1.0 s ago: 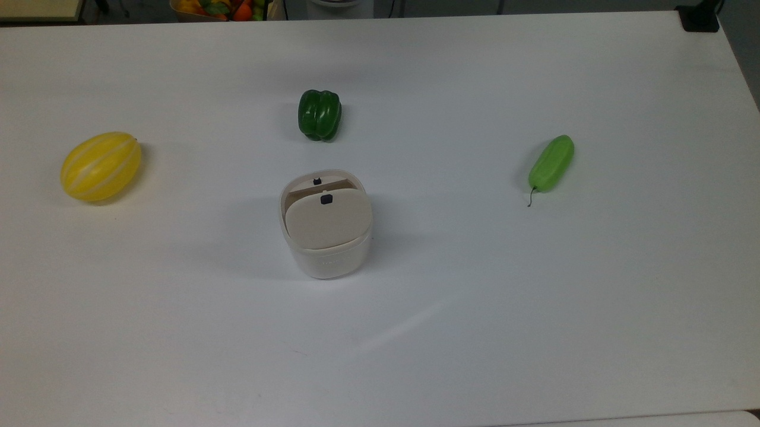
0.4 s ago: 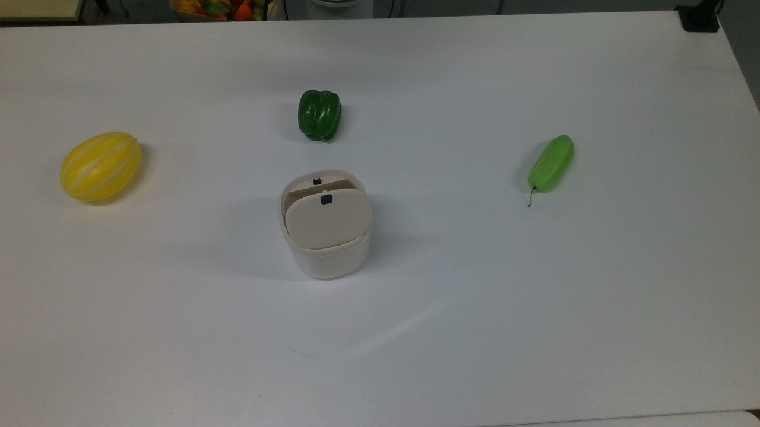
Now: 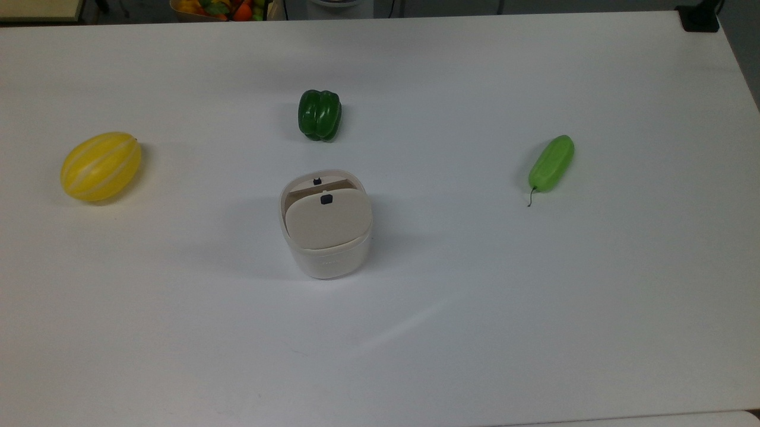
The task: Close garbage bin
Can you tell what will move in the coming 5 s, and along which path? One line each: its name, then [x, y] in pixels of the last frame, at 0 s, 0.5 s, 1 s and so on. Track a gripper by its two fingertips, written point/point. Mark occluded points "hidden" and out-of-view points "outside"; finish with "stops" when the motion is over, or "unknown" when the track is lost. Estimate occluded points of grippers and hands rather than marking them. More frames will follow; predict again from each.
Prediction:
gripper: outside outside outside/[239, 2] [186, 8]/[246, 18] [199, 32]/[240, 38] [215, 66]/[215, 66] [256, 149]/[256, 149] [302, 235]/[302, 235] [332, 205]/[333, 205] [328, 194]/[328, 194] [329, 193]/[329, 193]

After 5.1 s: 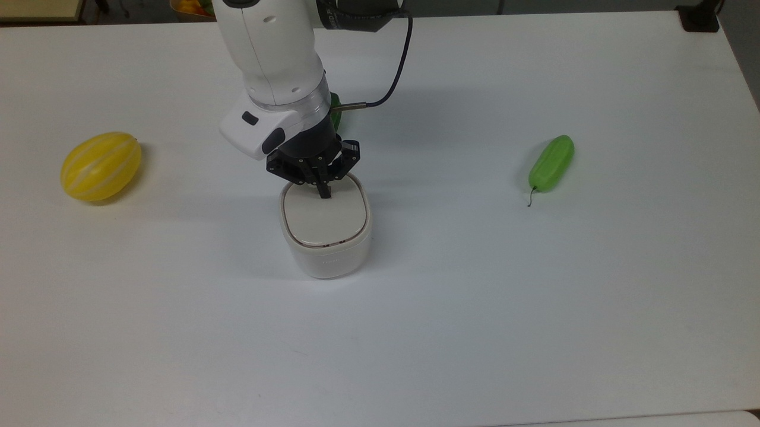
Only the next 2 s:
gripper: [329, 193]/[329, 193] [329, 195]/[329, 195] [299, 167]/[299, 167] [259, 72]/[260, 72] [243, 26]/[271, 26]

